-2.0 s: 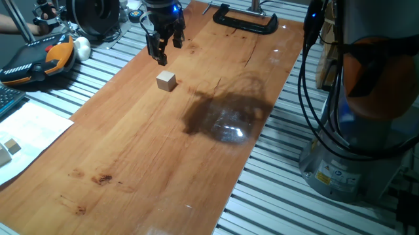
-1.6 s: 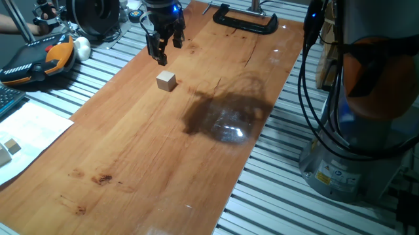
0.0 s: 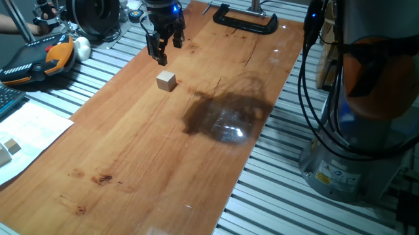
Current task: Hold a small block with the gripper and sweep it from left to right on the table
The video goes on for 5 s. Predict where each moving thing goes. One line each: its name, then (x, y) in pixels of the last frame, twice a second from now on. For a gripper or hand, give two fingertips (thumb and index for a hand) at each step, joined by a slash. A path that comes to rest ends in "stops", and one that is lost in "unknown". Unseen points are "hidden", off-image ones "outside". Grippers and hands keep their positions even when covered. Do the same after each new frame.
gripper: (163, 63)/(179, 47) (163, 63)/(179, 47) (167, 64)/(176, 50) (171, 61)/(174, 55) stops

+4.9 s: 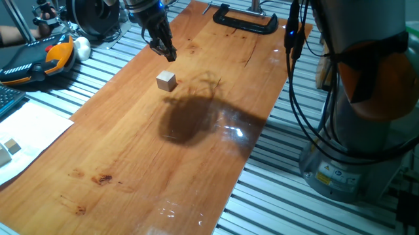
human hand: (46, 15)/(54, 10) (46, 15)/(54, 10) (41, 8)/(51, 5) (33, 3)/(42, 1) (26, 2)/(34, 1) (22, 3)/(31, 1) (22, 4)/(31, 1) stops
gripper: (173, 58)/(173, 58) (173, 58)/(173, 58) (172, 58)/(172, 58) (172, 59)/(172, 59) (172, 59)/(172, 59) (169, 61)/(173, 57) (162, 66)/(169, 59) (156, 67)/(166, 57) (155, 67)/(165, 58) stops

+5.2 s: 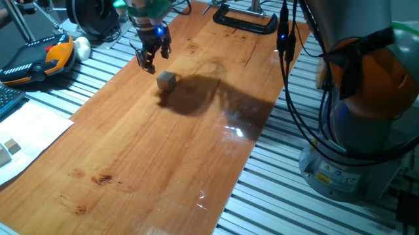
small wooden cube: (166, 81) (166, 81) (166, 81) (166, 81) (167, 81) (167, 81) (167, 81) (166, 82) (166, 83) (165, 86) (163, 89)
gripper: (152, 72)/(165, 58) (155, 74)/(167, 61) (157, 79)/(169, 66) (159, 82)/(170, 69) (160, 84)/(171, 72) (161, 83)/(170, 73) (161, 83)/(169, 74) (161, 83)/(168, 74) (161, 84)/(168, 76) (160, 87)/(167, 78) (158, 90)/(166, 81)

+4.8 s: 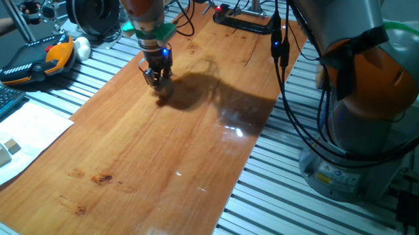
small wooden cube: (164, 87) (163, 91) (162, 92) (162, 92) (162, 92) (162, 92) (161, 92) (158, 95) (154, 97) (151, 99) (148, 102)
human hand: (27, 11)/(39, 6) (26, 12)/(38, 7) (26, 12)/(38, 7) (26, 7)/(37, 3) (27, 3)/(38, 2) (27, 3)/(38, 1) (27, 3)/(38, 1) (26, 3)/(37, 1) (24, 3)/(35, 1) (22, 4)/(32, 1) (20, 4)/(30, 2)
gripper: (158, 89)/(166, 80) (157, 92)/(165, 83) (157, 93)/(165, 84) (157, 93)/(165, 84) (158, 93)/(165, 84) (158, 93)/(165, 83) (156, 93)/(164, 84) (153, 95)/(161, 85) (148, 97)/(156, 88) (144, 100)/(153, 90) (142, 103)/(151, 93)

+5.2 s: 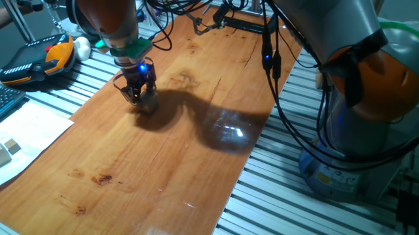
small wooden cube: (147, 103) (145, 106) (142, 110) (140, 115) (139, 119) (137, 124) stops
human hand: (19, 5)/(29, 2) (17, 5)/(28, 2) (17, 6)/(27, 2) (17, 4)/(26, 2) (18, 4)/(26, 2) (16, 5)/(24, 2) (16, 5)/(24, 2) (7, 3)/(15, 1) outside outside outside
gripper: (141, 104)/(150, 94) (139, 107)/(148, 98) (136, 112)/(146, 102) (134, 118)/(145, 108) (132, 121)/(143, 111) (129, 125)/(141, 115) (127, 126)/(142, 113) (131, 112)/(144, 101) (142, 87)/(145, 83) (146, 79)/(146, 79) (149, 75)/(149, 75)

